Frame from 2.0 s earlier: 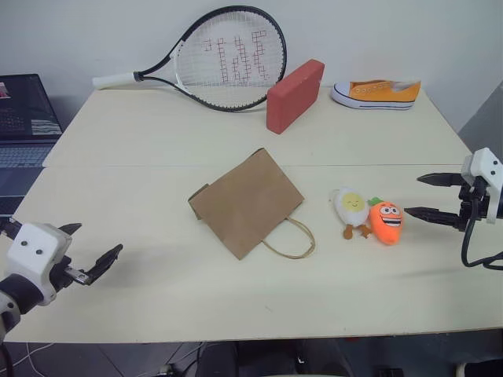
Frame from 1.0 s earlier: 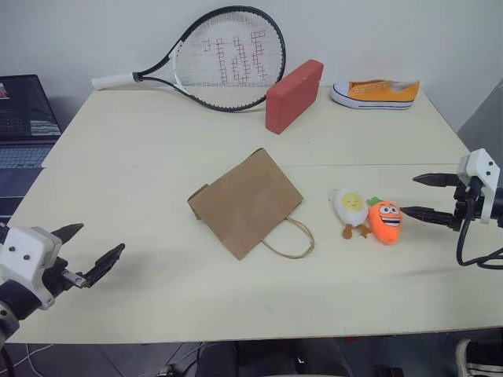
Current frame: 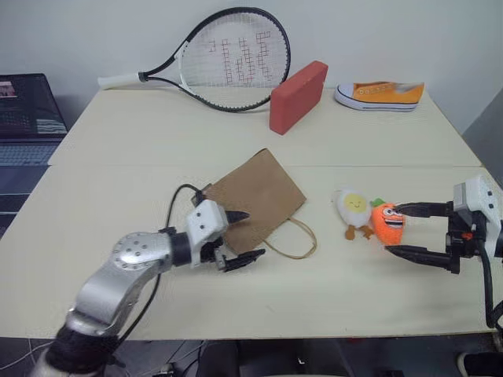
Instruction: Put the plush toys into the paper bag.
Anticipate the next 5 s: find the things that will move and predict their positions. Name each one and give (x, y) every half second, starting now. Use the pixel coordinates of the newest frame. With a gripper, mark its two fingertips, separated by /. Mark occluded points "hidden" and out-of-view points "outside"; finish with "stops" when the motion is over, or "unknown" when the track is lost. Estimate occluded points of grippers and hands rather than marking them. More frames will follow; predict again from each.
brown paper bag: (248, 203) (248, 203) (248, 203) (243, 193) (241, 188) (242, 189) (242, 188) (243, 187) (230, 177) (233, 185) (236, 187)
left gripper: (250, 215)/(265, 251) (307, 224)/(317, 260) (307, 240)/(309, 249) (300, 207)/(301, 213) (297, 187)/(298, 191) (299, 184)/(300, 188) (294, 173)/(295, 177) (275, 147)/(277, 151) (255, 84)/(257, 88) (266, 118)/(267, 122) (273, 135)/(274, 139)
right gripper: (394, 208)/(384, 247) (367, 235)/(361, 279) (362, 238)/(356, 282) (317, 225)/(312, 247) (278, 213)/(277, 216) (267, 206)/(265, 209) (258, 207)/(256, 210) (259, 210)/(257, 214) (259, 210)/(256, 214) (260, 210)/(258, 213) (300, 208)/(289, 219)

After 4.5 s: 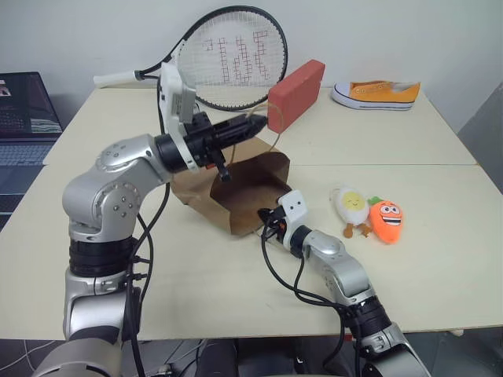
white egg plush toy: (352, 210) (352, 210) (352, 210) (350, 208) (341, 199) (314, 201) (274, 208) (262, 197) hidden (251, 205) (253, 205)
left gripper: (266, 118)/(267, 122) (273, 135)/(274, 139) (280, 153)/(281, 156) (283, 165)/(284, 169) (278, 168)/(280, 171) (276, 169)/(277, 172) (280, 168)/(281, 171) (282, 171)/(283, 175) (284, 175)/(284, 179) (284, 169)/(285, 172) (286, 167)/(287, 170)
right gripper: (260, 210)/(258, 213) (300, 208)/(289, 219) (339, 207)/(319, 224) (359, 208)/(336, 226) (347, 200)/(336, 210) (322, 204)/(319, 208) (281, 212)/(278, 215) (266, 197)/(263, 200) (257, 188)/(254, 192) (286, 190)/(266, 207) (363, 200)/(340, 222)

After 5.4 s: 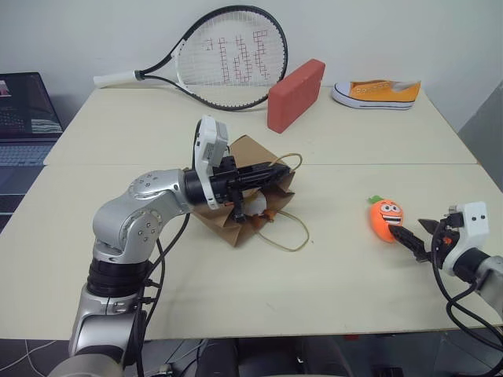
white egg plush toy: (255, 205) (254, 204) (250, 204) (250, 204) (249, 204) (248, 203) (248, 207) stops
orange carrot plush toy: (386, 221) (384, 219) (347, 207) (283, 211) (270, 199) (259, 188) stops
right gripper: (417, 220)/(388, 226) (385, 227)/(376, 230) (353, 215)/(347, 218) (290, 219)/(286, 223) (274, 201)/(270, 206) (262, 188)/(258, 193) (270, 179)/(252, 195) (286, 188)/(261, 206) (317, 206)/(304, 235) (319, 211)/(304, 238) (301, 215)/(289, 234)

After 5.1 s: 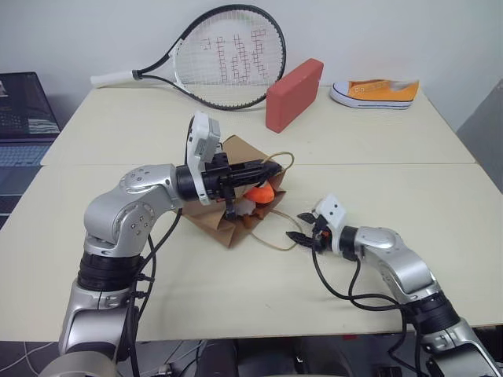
brown paper bag: (234, 192) (233, 190) (255, 188) (277, 185) stops
left gripper: (281, 165)/(282, 168) (275, 162)/(277, 166) (276, 132)/(277, 136) (277, 103)/(278, 107) (254, 105)/(262, 117) (224, 109)/(241, 132) (202, 148)/(219, 174) (215, 159)/(232, 183) (221, 164)/(236, 189) (225, 168)/(240, 199) (235, 167)/(256, 192)
right gripper: (297, 216)/(285, 233) (291, 220)/(288, 223) (317, 187)/(314, 191) (343, 155)/(340, 159) (351, 142)/(342, 156) (365, 127)/(348, 153) (358, 158)/(351, 203) (338, 184)/(338, 232) (338, 187)/(338, 234) (337, 188)/(338, 236) (336, 185)/(336, 232)

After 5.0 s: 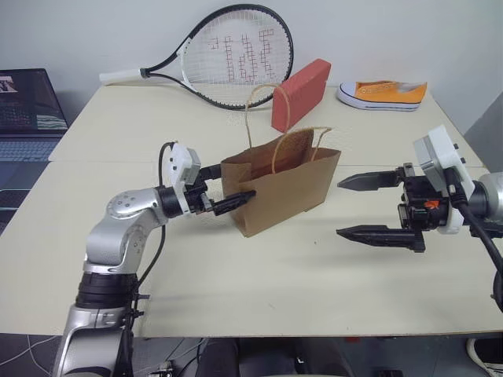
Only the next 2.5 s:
brown paper bag: (279, 183) (283, 185) (285, 185) (308, 200) stops
left gripper: (235, 167)/(256, 192) (247, 176)/(255, 187) (249, 176)/(254, 179) (270, 187)/(273, 191) (221, 179)/(230, 195) (171, 171)/(187, 199)
right gripper: (336, 185)/(336, 232) (332, 181)/(330, 228) (335, 180)/(327, 228) (375, 192)/(365, 245) (393, 178)/(383, 227) (412, 164)/(401, 209)

